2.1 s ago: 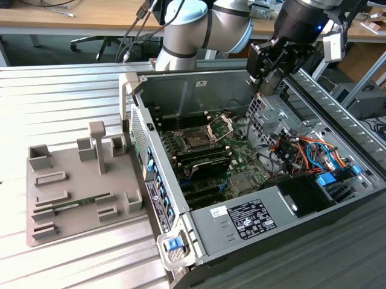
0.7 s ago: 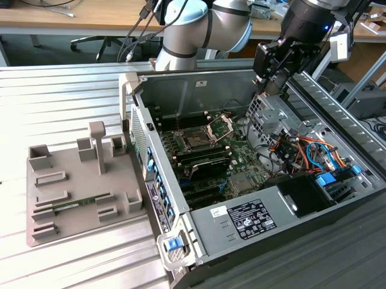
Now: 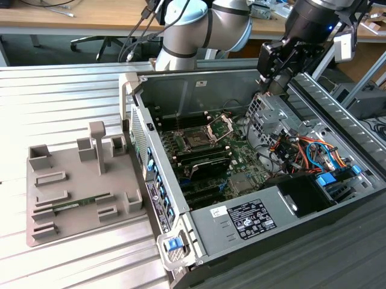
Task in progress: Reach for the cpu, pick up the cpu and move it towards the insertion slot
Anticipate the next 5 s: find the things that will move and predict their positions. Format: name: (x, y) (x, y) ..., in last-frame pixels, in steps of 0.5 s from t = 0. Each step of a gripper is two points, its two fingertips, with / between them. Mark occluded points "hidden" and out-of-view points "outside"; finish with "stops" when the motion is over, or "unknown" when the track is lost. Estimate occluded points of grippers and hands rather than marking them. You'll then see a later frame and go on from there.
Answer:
cpu chip: (268, 90) (269, 90) (270, 90) (270, 90) (270, 91) (267, 92) (266, 93) (265, 94) (265, 95) stops

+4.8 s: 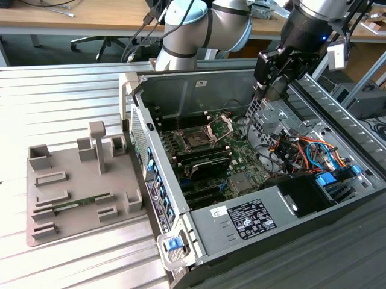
cpu chip: (264, 97) (263, 98) (262, 99) (262, 100) (262, 101) (261, 102) (261, 103) stops
gripper: (276, 93)/(260, 96) (275, 94)/(260, 97) (275, 95)/(259, 98) (274, 96)/(259, 99) (274, 97)/(258, 100) (273, 98)/(257, 101) (273, 99)/(257, 102) stops

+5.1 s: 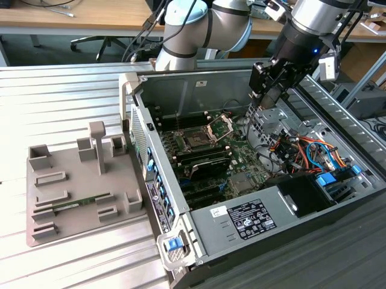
cpu chip: (259, 105) (259, 106) (259, 106) (258, 107) (258, 108) (257, 109) (257, 110) (256, 111) (255, 112) stops
gripper: (271, 101)/(256, 104) (271, 102)/(255, 105) (270, 103)/(255, 106) (270, 103)/(255, 106) (269, 104)/(254, 107) (269, 105)/(254, 108) (269, 105)/(253, 108) (268, 107)/(252, 110) stops

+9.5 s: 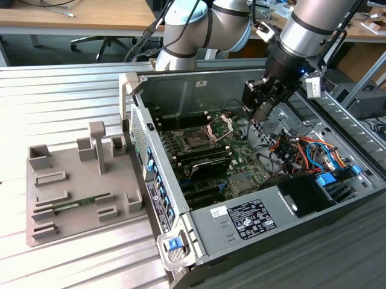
cpu chip: (252, 118) (250, 118) (248, 118) (246, 117) stops
gripper: (264, 114)/(249, 117) (263, 114)/(248, 117) (260, 113)/(245, 116) (257, 113)/(242, 116) stops

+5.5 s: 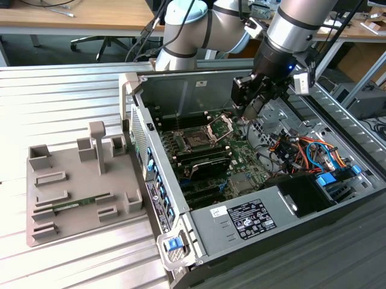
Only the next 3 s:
cpu chip: (242, 116) (238, 116) (233, 116) (230, 114) (227, 111) stops
gripper: (254, 111)/(239, 115) (250, 112)/(234, 115) (245, 111)/(229, 114) (241, 109)/(225, 112) (239, 106)/(223, 109) (237, 104)/(222, 107) (237, 103)/(221, 106)

